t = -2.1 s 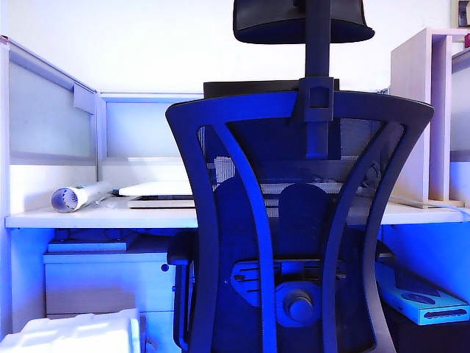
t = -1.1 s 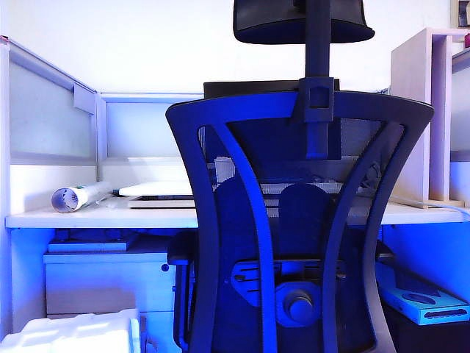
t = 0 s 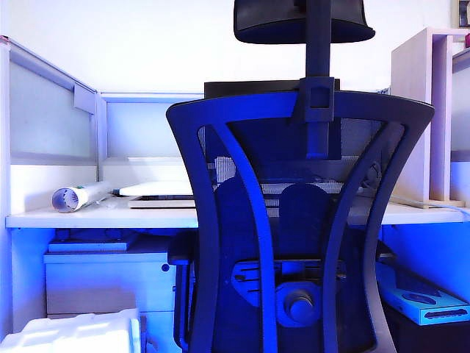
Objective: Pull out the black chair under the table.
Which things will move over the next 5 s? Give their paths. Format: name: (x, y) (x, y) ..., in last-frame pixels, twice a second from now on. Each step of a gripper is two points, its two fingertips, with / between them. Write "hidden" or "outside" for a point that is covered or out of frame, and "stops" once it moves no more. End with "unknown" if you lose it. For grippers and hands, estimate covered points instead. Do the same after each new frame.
black mesh office chair: (294, 199) (294, 199) (294, 199) (295, 199) (300, 199) (307, 199) (309, 198) (314, 195) (309, 193) (310, 191) (305, 182)
robot's right gripper: outside (315, 8)/(354, 31) (300, 35)/(337, 56) (298, 38)/(314, 45) (303, 31)/(318, 35) (295, 18)/(310, 24) outside/(306, 1) outside outside outside outside

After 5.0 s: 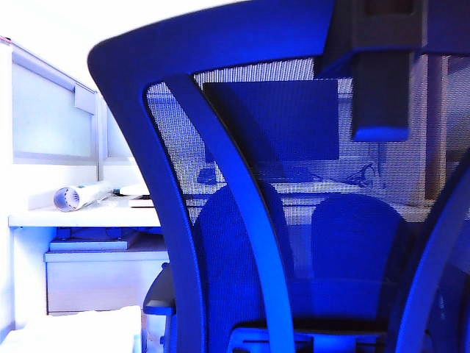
black mesh office chair: (305, 182) (297, 180) (290, 179) stops

